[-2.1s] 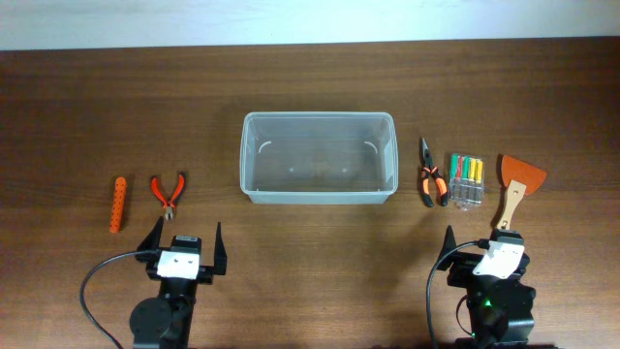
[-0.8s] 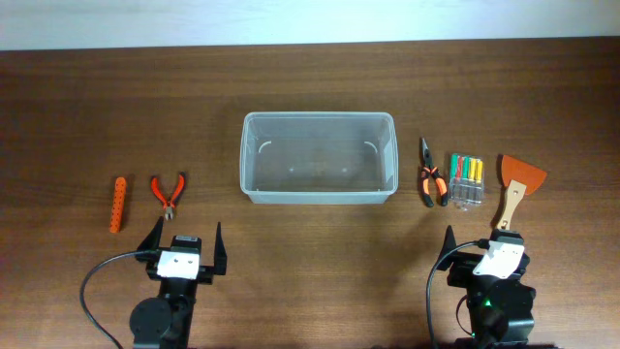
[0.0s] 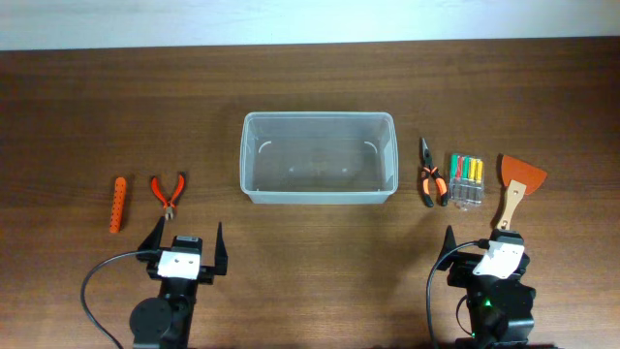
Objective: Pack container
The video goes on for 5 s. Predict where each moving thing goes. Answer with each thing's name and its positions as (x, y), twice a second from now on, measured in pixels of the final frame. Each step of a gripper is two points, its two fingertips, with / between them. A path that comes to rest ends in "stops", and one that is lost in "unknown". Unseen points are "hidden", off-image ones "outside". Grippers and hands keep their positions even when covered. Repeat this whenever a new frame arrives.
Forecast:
orange scraper with wooden handle: (519, 191) (519, 191) (519, 191) (519, 191) (519, 191) (519, 191) (519, 191) (519, 191) (519, 191) (518, 190) (524, 174)
robot's left gripper: (165, 218)/(218, 224) (178, 220)/(228, 228) (130, 192)/(190, 189) (108, 126)/(165, 120) (119, 129)/(173, 124) stops
robot's right gripper: (450, 228)/(500, 235) (438, 224)/(487, 226) (430, 219)/(476, 220) (452, 161)/(507, 166) (499, 141)/(551, 156) (513, 173)/(557, 192) (502, 184)/(541, 200) (497, 185)/(534, 201) (497, 188)/(525, 201) (502, 192)/(518, 200) (504, 198)/(515, 203)

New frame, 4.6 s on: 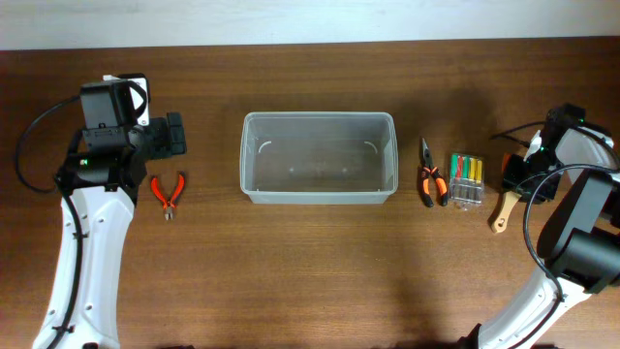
orange scraper with wooden handle: (517, 190) (526, 170) (491, 114) (429, 115) (373, 142) (338, 157) stops
clear pack of colored screwdrivers: (467, 181) (467, 181) (467, 181) (467, 181) (467, 181) (467, 181) (467, 181) (467, 181) (467, 182) (466, 182) (468, 163)
robot's right gripper: (502, 192)/(518, 200) (506, 192)/(517, 197) (493, 110)/(504, 112) (334, 122)/(339, 113) (338, 151)/(338, 142) (345, 168)/(345, 126) (429, 92)/(479, 74) (465, 120)/(511, 132) (446, 156)/(487, 167) (442, 173)/(483, 183) (451, 177)/(475, 183)

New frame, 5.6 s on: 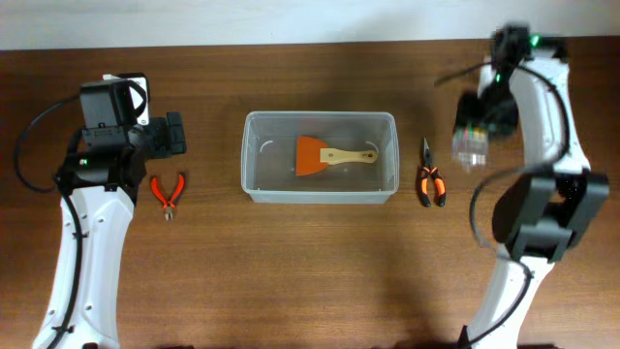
clear pack of colored screwdrivers: (471, 141) hidden hidden (362, 171) (349, 173) stops
robot's right gripper: (456, 128)/(480, 133) (329, 114)/(349, 98) (335, 166)/(343, 147) (355, 171)/(363, 143) (353, 132)/(378, 88) (450, 108)/(496, 112) (443, 172)/(478, 177) (431, 184)/(464, 186) (438, 183)/(457, 183) (437, 188)/(452, 185) (443, 187)/(447, 187)

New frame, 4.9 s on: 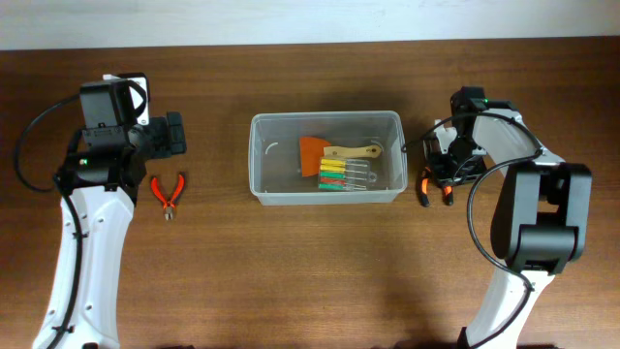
orange and black long-nose pliers: (435, 174) (391, 148) (348, 121) (311, 144) (295, 171) stops
robot's left gripper: (120, 129)/(173, 124) (120, 129)/(173, 124) (120, 129)/(173, 124) (120, 129)/(173, 124) (120, 129)/(173, 124) (118, 129)/(172, 124) (113, 128)/(168, 123) (125, 139)/(176, 129) (143, 165)/(185, 155) (165, 185)/(199, 185) (179, 186)/(189, 187)
robot's right gripper: (441, 187)/(448, 186) (470, 145)/(471, 145) (386, 88)/(387, 88) (316, 143)/(316, 143) (299, 176)/(296, 159) (329, 142)/(331, 123) (477, 88)/(520, 83) (519, 108)/(564, 127) stops

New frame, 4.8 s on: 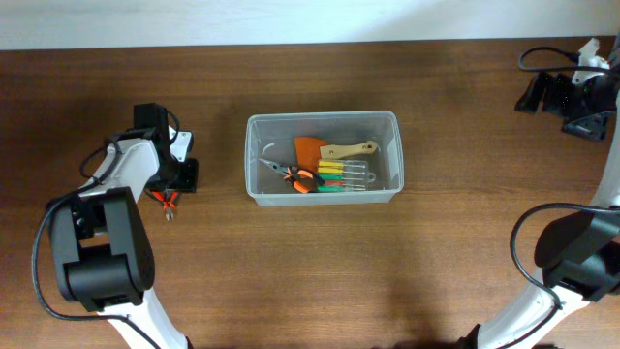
small red cutting pliers: (168, 196) (170, 198) (157, 161) (246, 103) hidden (291, 151) stops
robot's left gripper: (174, 185)/(194, 186) (183, 187)/(185, 187) (172, 141)/(175, 142) (279, 92)/(280, 95) (311, 138)/(311, 140) (300, 136)/(308, 169) (205, 106)/(239, 147) (94, 153)/(141, 160) (107, 204)/(137, 201) (111, 202)/(129, 200) (120, 202)/(123, 202)

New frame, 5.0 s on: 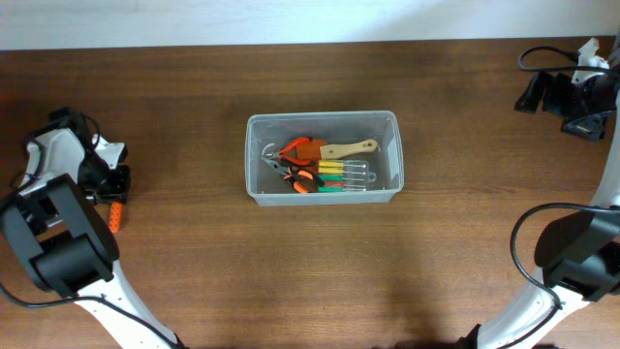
orange bit holder strip: (117, 205) (120, 167) (258, 104) (312, 115) (327, 140) (336, 155) stops
robot's left gripper: (120, 202)/(123, 202) (127, 153)/(131, 154) (277, 78)/(279, 82) (339, 135)/(339, 139) (339, 112)/(348, 151) (185, 23)/(241, 58) (87, 52)/(153, 61) stops
robot's right gripper: (516, 106)/(560, 126) (516, 106)/(560, 126) (516, 106)/(560, 126) (516, 106)/(560, 126) (516, 106)/(560, 126) (516, 106)/(560, 126) (433, 104)/(478, 109) (363, 135)/(415, 107) (471, 153)/(549, 127) (439, 239)/(494, 227) (425, 250)/(473, 239)

